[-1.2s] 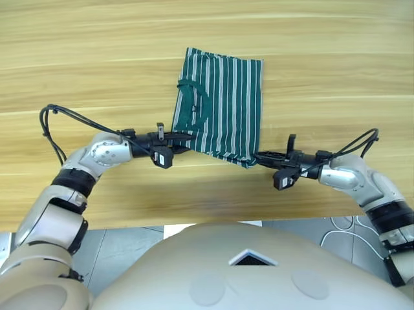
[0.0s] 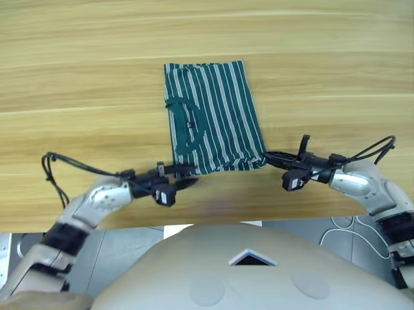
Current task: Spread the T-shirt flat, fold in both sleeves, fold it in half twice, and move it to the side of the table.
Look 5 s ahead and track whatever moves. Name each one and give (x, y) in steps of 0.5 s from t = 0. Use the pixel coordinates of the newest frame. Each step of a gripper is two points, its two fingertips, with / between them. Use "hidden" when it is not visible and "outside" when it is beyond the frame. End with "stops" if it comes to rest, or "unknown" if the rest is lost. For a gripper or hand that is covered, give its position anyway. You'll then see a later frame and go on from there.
green striped T-shirt: (212, 118) (213, 119) (214, 119) (214, 119) (214, 122) (213, 125) (213, 114) (213, 93) (211, 88) (208, 83) (205, 77)
left gripper: (196, 168)/(199, 180) (148, 138)/(151, 152) (181, 150)/(180, 170) (193, 155)/(193, 173) (190, 160)/(189, 172) (186, 164)/(185, 171) (184, 132)/(183, 136) (181, 75)/(183, 78) (173, 56)/(181, 68) (183, 43)/(192, 61) (205, 36)/(212, 56)
right gripper: (262, 154)/(263, 159) (262, 153)/(264, 158) (263, 152)/(265, 158) (263, 152)/(265, 158) (262, 152)/(264, 158) (262, 152)/(262, 158) (262, 120)/(261, 125) (262, 67)/(260, 71) (250, 61)/(241, 78) (243, 68)/(232, 88) (239, 83)/(229, 99)

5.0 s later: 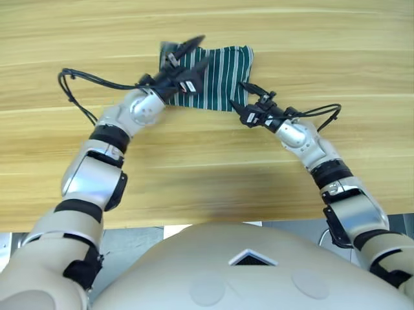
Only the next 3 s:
green striped T-shirt: (205, 77) (204, 78) (232, 66) (351, 82) (381, 89) (385, 90) (388, 92)
left gripper: (205, 36)/(212, 56) (139, 0)/(156, 12) (37, 6)/(62, 2) (71, 32)/(91, 30) (104, 41)/(125, 41) (131, 45)/(155, 46) (153, 48)/(179, 50)
right gripper: (239, 83)/(229, 99) (217, 46)/(202, 71) (243, 52)/(238, 61) (360, 84)/(356, 90) (350, 79)/(341, 85) (305, 63)/(290, 69) (269, 51)/(249, 57)

